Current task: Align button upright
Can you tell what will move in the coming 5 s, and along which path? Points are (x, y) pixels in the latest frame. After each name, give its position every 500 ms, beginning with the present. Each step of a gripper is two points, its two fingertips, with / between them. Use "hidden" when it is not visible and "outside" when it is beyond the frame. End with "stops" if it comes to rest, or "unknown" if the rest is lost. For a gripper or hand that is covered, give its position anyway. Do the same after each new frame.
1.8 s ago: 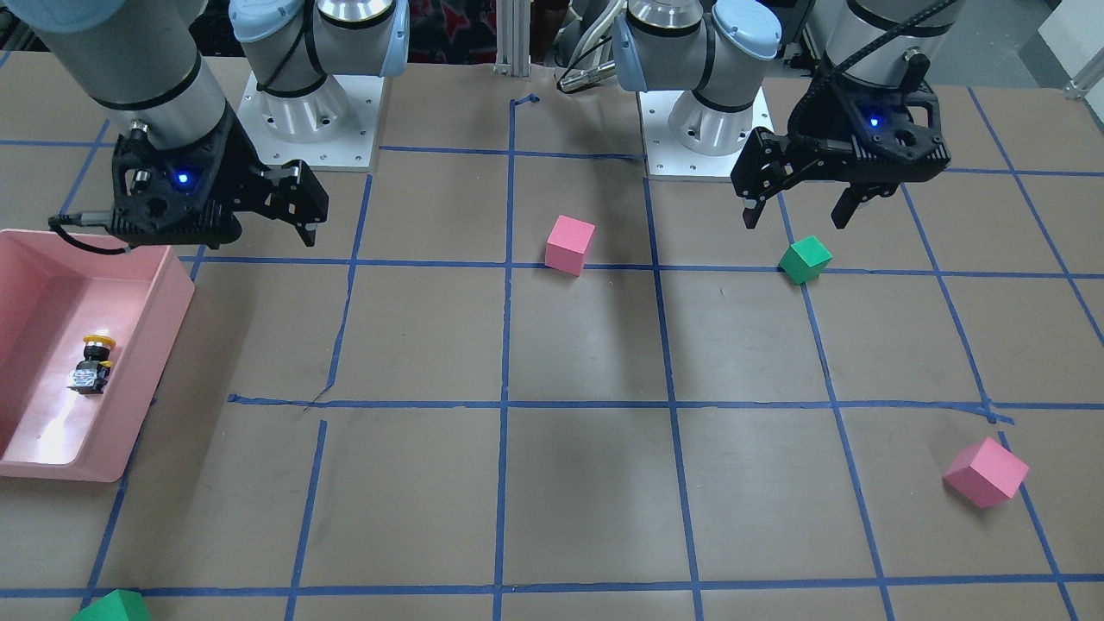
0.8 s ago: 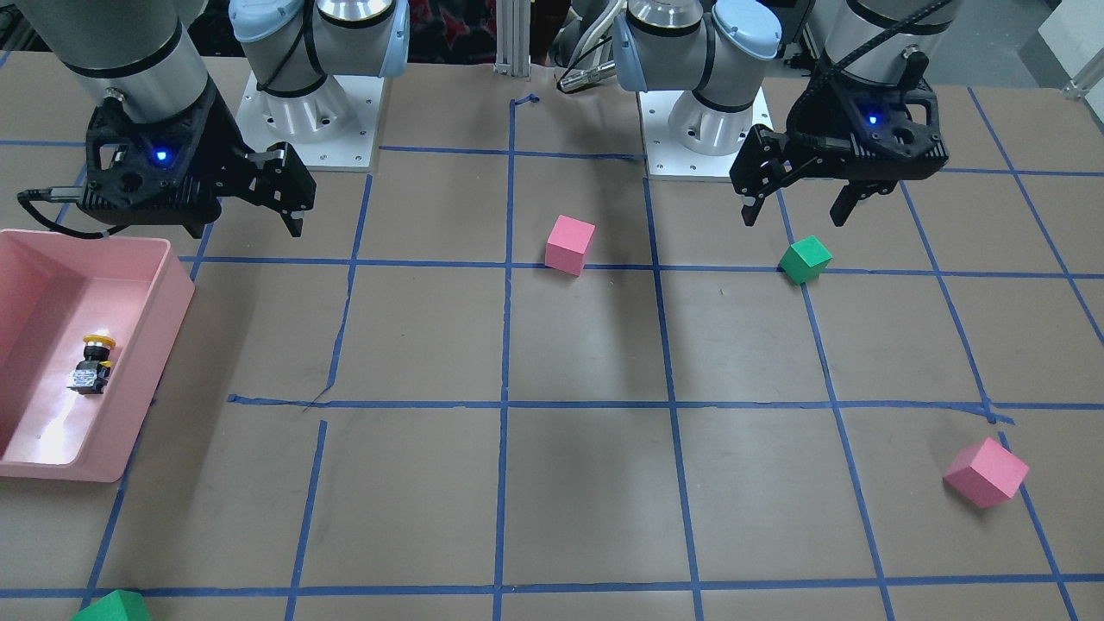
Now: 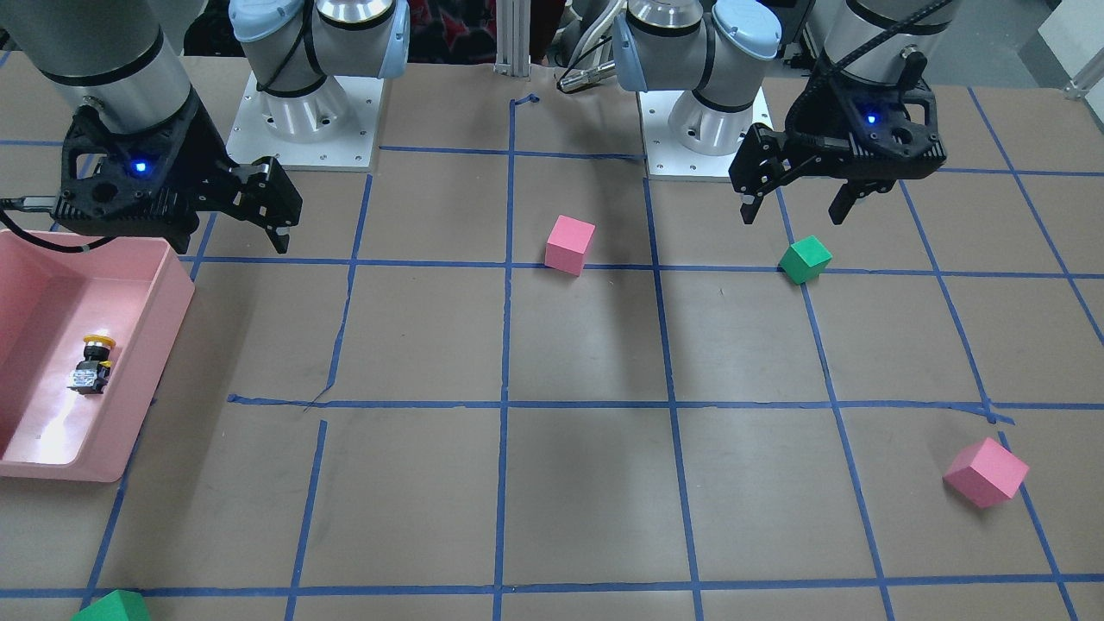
yellow-capped push button: (93, 364) (93, 364) (93, 364) (93, 364) (93, 364) (93, 364) (93, 364) (78, 369) (70, 381) (117, 401) (165, 421)
robot's right gripper: (283, 248)/(192, 247) (251, 258)/(160, 254) (115, 273)/(24, 266) (75, 279)/(4, 265) (89, 320)/(25, 305) (93, 339)/(31, 324) (104, 349)/(45, 335) (101, 351)/(68, 343) (59, 359)/(34, 353) (34, 362)/(6, 356) (136, 388)/(108, 381)

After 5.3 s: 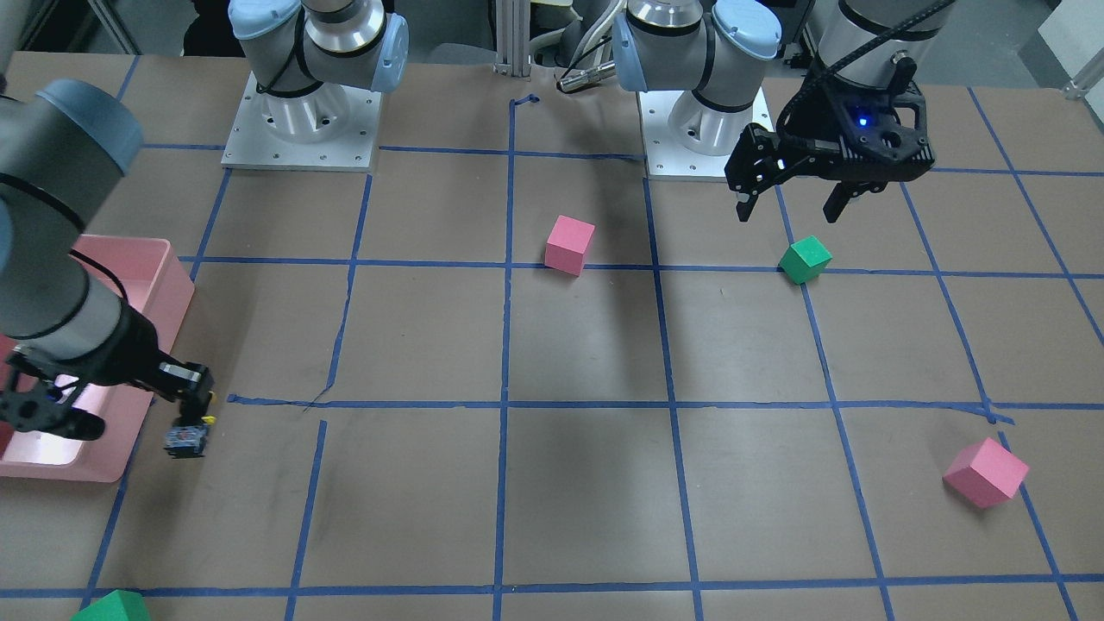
yellow-capped push button: (190, 431) (311, 449) (406, 460) (450, 457) (493, 454) (524, 452) stops
robot's right gripper: (208, 402)/(181, 395) (324, 425)/(298, 417) (435, 435)/(411, 426) (504, 432)/(480, 423) (530, 430)/(506, 423) (537, 435)/(496, 423) (520, 379)/(456, 363) (428, 293)/(356, 282) (383, 243)/(304, 242) (371, 243)/(290, 244) (358, 241)/(275, 241)

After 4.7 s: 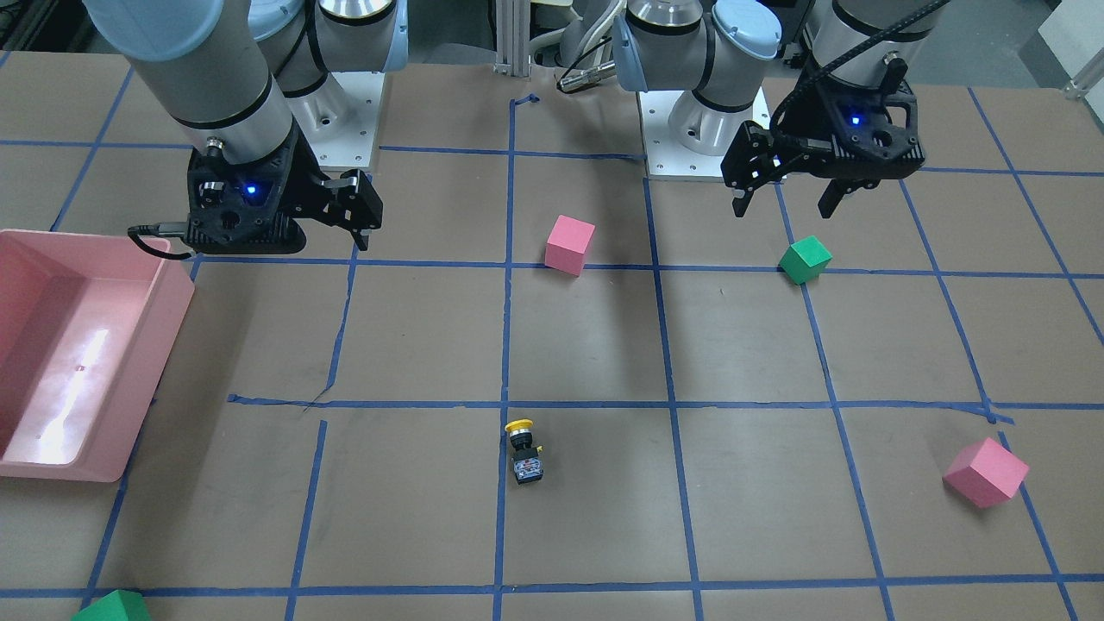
robot's left gripper: (819, 212)/(741, 212) (819, 212)/(741, 212) (816, 213)/(738, 213) (793, 228)/(719, 231) (711, 286)/(644, 292) (639, 326)/(577, 336) (593, 372)/(534, 383) (552, 413)/(495, 427) (544, 432)/(488, 442) (547, 440)/(504, 448) (552, 439)/(511, 446)
robot's right gripper: (364, 244)/(283, 245) (357, 237)/(274, 237) (352, 227)/(267, 226) (334, 225)/(247, 222) stops

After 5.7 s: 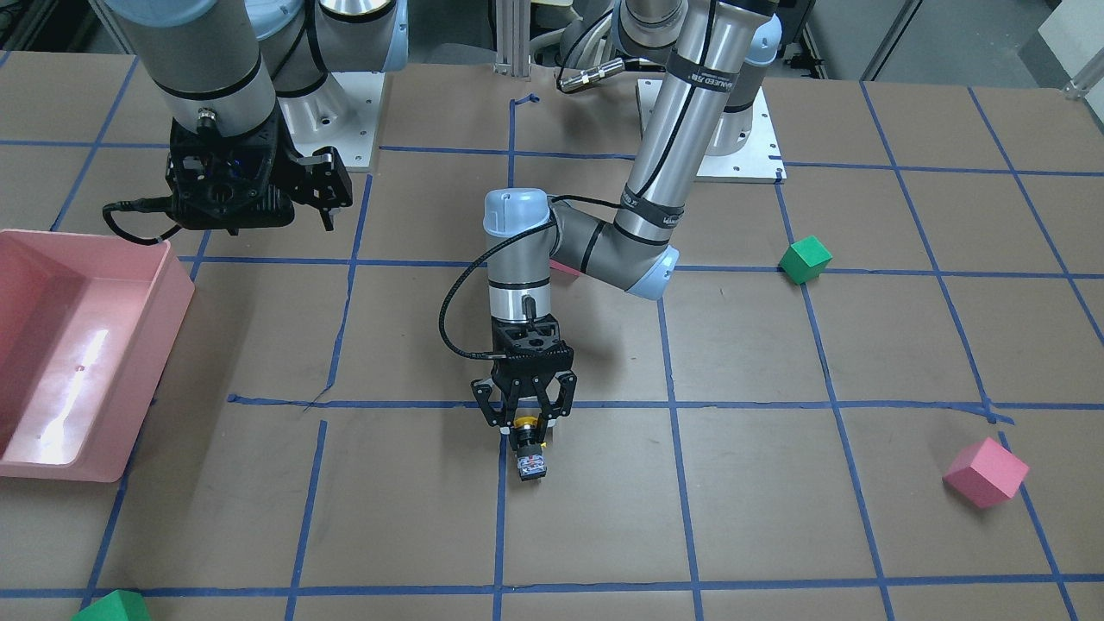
yellow-capped push button: (530, 447) (534, 433) (539, 413) (517, 399) (495, 385) (505, 396) (508, 404) stops
robot's left gripper: (541, 445)/(518, 449) (553, 441)/(528, 445) (549, 399)/(524, 404) (514, 361)/(493, 371) (505, 375)/(485, 388) (517, 389)/(499, 402) (521, 390)/(501, 405) (562, 378)/(510, 414) (660, 299)/(591, 320) (731, 223)/(646, 223) (831, 209)/(742, 213)

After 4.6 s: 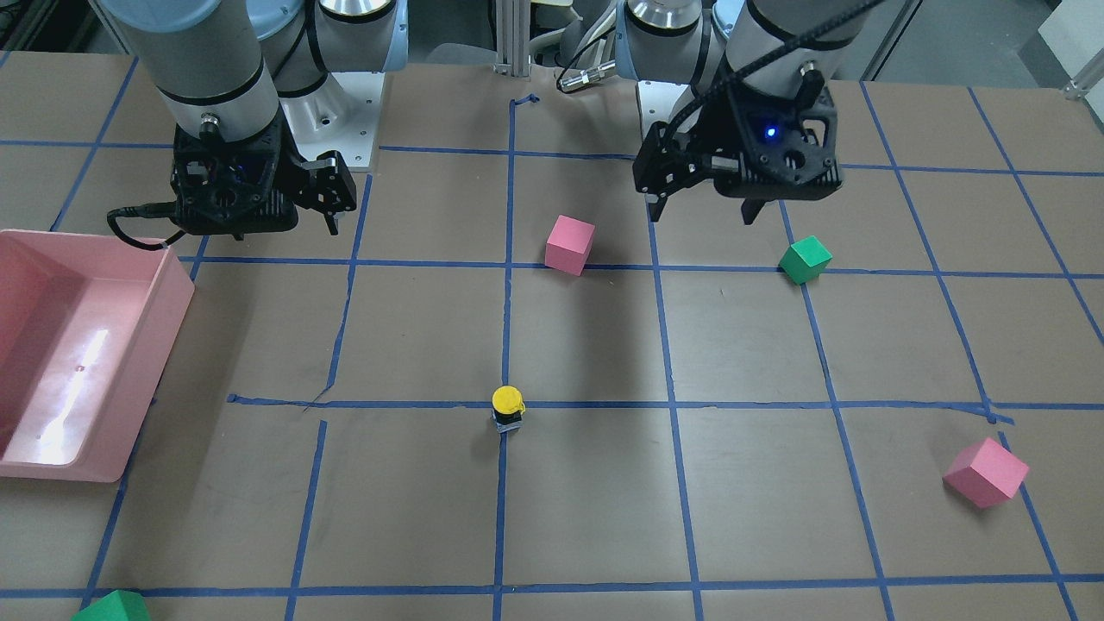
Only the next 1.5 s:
robot's left gripper: (743, 218)/(658, 217) (844, 210)/(755, 214) (876, 207)/(786, 213) (875, 205)/(786, 210)
robot's right gripper: (333, 229)/(247, 234) (332, 229)/(246, 233) (332, 236)/(247, 237) (391, 309)/(312, 310)

